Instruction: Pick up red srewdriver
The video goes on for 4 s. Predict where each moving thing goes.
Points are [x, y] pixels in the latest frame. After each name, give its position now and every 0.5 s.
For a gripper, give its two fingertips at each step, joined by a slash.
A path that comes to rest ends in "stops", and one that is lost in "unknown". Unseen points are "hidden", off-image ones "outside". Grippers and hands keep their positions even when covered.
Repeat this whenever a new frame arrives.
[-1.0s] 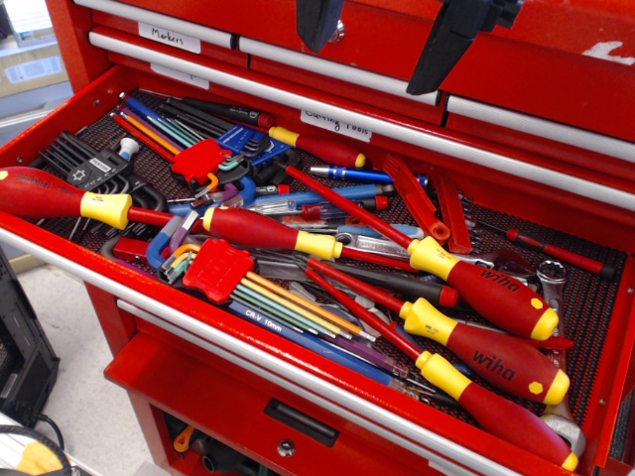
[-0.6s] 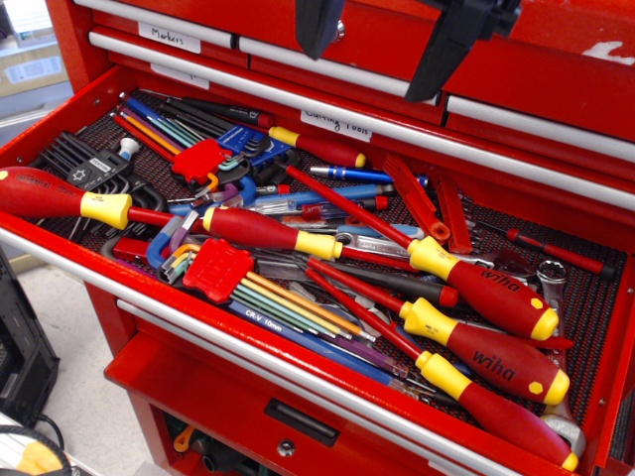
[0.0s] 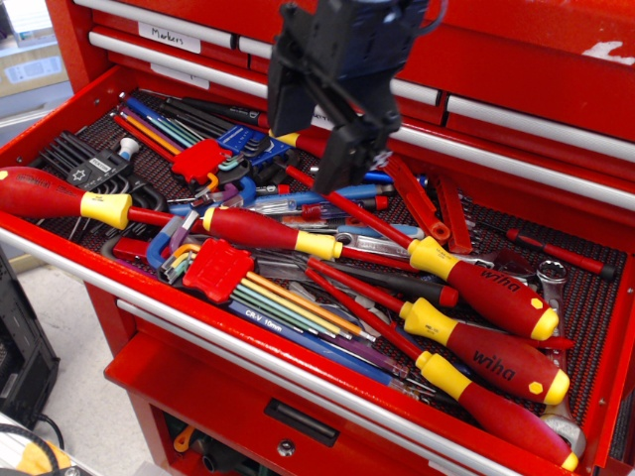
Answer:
red and yellow screwdriver: [296, 240] [296, 240] [296, 240] [295, 240] [294, 238] [293, 236] [284, 218] [264, 175] [244, 130]
black robot gripper: [281, 135]/[324, 191] [283, 184]/[315, 235] [291, 202]/[316, 252] [288, 219]/[309, 265] [287, 221]/[305, 262] [286, 223]/[301, 260] [279, 208]/[292, 242] [264, 169]/[276, 203] [250, 124]/[263, 160]

